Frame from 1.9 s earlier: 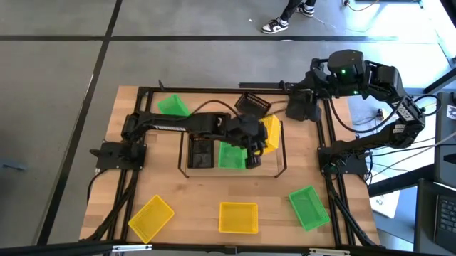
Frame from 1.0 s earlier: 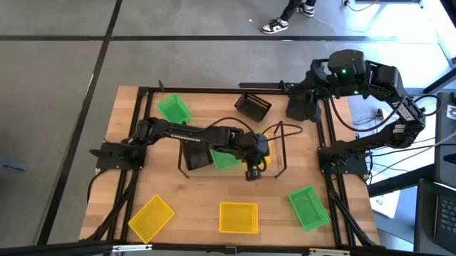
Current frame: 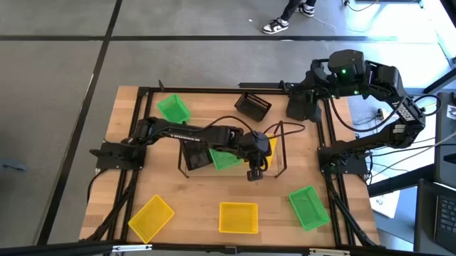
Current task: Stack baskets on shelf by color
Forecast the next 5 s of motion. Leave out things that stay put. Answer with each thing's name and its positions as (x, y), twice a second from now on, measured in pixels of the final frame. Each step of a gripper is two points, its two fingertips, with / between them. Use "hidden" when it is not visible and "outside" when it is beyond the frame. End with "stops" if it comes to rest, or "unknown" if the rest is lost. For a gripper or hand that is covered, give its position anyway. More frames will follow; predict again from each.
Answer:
robot's left gripper: (265, 158)/(265, 162) (245, 142)/(245, 142) (244, 139)/(245, 139) (246, 142)/(246, 142) (246, 147)/(246, 147) (249, 152)/(249, 152) (230, 143)/(230, 143) (229, 139)/(229, 139) (231, 141)/(231, 141) (235, 143)/(235, 143) (211, 136)/(211, 136)

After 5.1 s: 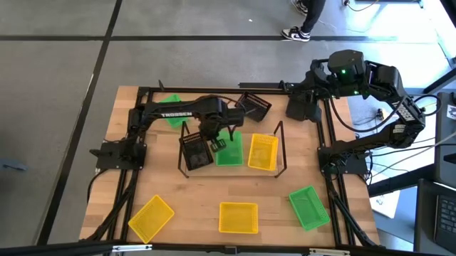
robot's left gripper: (208, 138)/(208, 138) (196, 148)/(196, 148) (203, 144)/(203, 144) (203, 144)/(203, 144) (207, 130)/(207, 130) (201, 123)/(201, 123) stops
robot's right gripper: (288, 97)/(289, 91) (288, 97)/(289, 91) (288, 97)/(289, 91) (288, 97)/(289, 91) (288, 97)/(289, 91) (299, 102)/(301, 97) (300, 109)/(303, 106) (296, 113)/(299, 111) (293, 116)/(296, 114) (291, 118)/(294, 116) (290, 119)/(291, 118)

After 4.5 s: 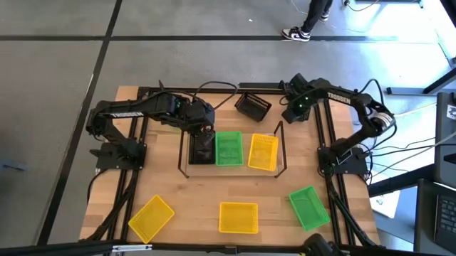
black basket: (301, 106) (301, 106) (301, 102) (297, 84) (292, 75) (284, 74) (281, 71) (274, 68) (265, 78) (260, 82) (260, 82)
robot's left gripper: (201, 125)/(201, 125) (201, 125)/(201, 125) (201, 125)/(201, 125) (201, 124)/(202, 124) (204, 116)/(207, 118) (233, 85)/(236, 87) (242, 67)/(244, 71) (244, 64)/(246, 68) (243, 66)/(246, 70) (238, 70)/(241, 74) (240, 73)/(243, 76)
robot's right gripper: (291, 118)/(294, 116) (290, 119)/(291, 118) (295, 111)/(295, 111) (295, 98)/(295, 98) (281, 95)/(281, 95) (274, 95)/(274, 95) (274, 91)/(274, 91) (275, 90)/(275, 90) (273, 95)/(273, 95) (268, 98)/(268, 98) (268, 98)/(268, 98)

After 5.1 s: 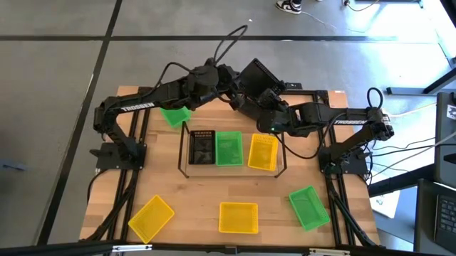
black basket: (260, 82) (258, 83) (255, 85) (252, 87) (246, 91) (228, 114) (212, 135) (207, 147) stops
robot's left gripper: (240, 72)/(242, 76) (240, 73)/(240, 73) (238, 76)/(238, 76) (235, 79)/(235, 79) (230, 80)/(230, 80) (217, 90)/(217, 90) (205, 120)/(205, 120) (204, 129)/(204, 129) (201, 131)/(201, 131) stops
robot's right gripper: (268, 98)/(268, 98) (264, 101)/(264, 100) (262, 103)/(260, 100) (259, 110)/(257, 106) (265, 106)/(264, 102) (273, 103)/(274, 98) (282, 94)/(284, 88) (281, 96)/(283, 90) (283, 125)/(283, 119) (289, 143)/(287, 137) (289, 143)/(287, 137)

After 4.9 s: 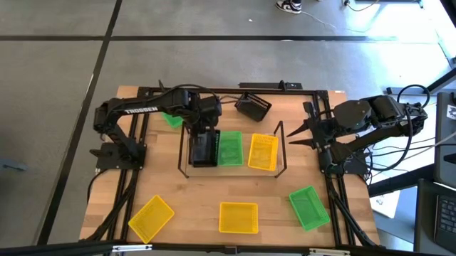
green basket: (309, 208) (309, 208) (309, 208) (309, 208) (309, 208) (309, 208) (308, 208) (305, 209) (302, 210) (296, 201) (291, 193)
robot's left gripper: (203, 130)/(203, 131) (200, 131)/(200, 134) (202, 128)/(203, 132) (197, 133)/(197, 136) (195, 137)/(196, 141) stops
robot's right gripper: (289, 143)/(287, 137) (288, 141)/(287, 135) (293, 139)/(292, 133) (303, 154)/(302, 149) (315, 173)/(313, 168) (314, 184)/(312, 179) (306, 190)/(304, 186) (304, 193)/(302, 189) (295, 194)/(295, 194) (293, 197)/(293, 197) (292, 183)/(292, 183)

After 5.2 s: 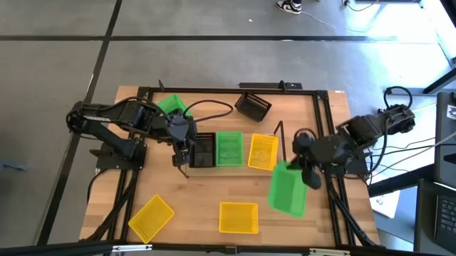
green basket: (289, 189) (268, 170) (248, 151) (238, 146) (237, 148) stops
robot's left gripper: (196, 140)/(196, 143) (199, 138)/(200, 142) (200, 132)/(201, 136) (200, 128)/(201, 132) (200, 128)/(201, 132) (197, 129)/(199, 132) (193, 131)/(194, 134) (191, 139)/(192, 142) (190, 150)/(190, 153) stops
robot's right gripper: (287, 169)/(287, 169) (262, 132)/(262, 132) (242, 124)/(242, 124) (235, 132)/(235, 132) (235, 132)/(234, 131) (235, 133)/(234, 129) (254, 146)/(252, 142) (269, 176)/(266, 172) (264, 187)/(261, 183) (255, 193)/(253, 189) (246, 207)/(245, 203)

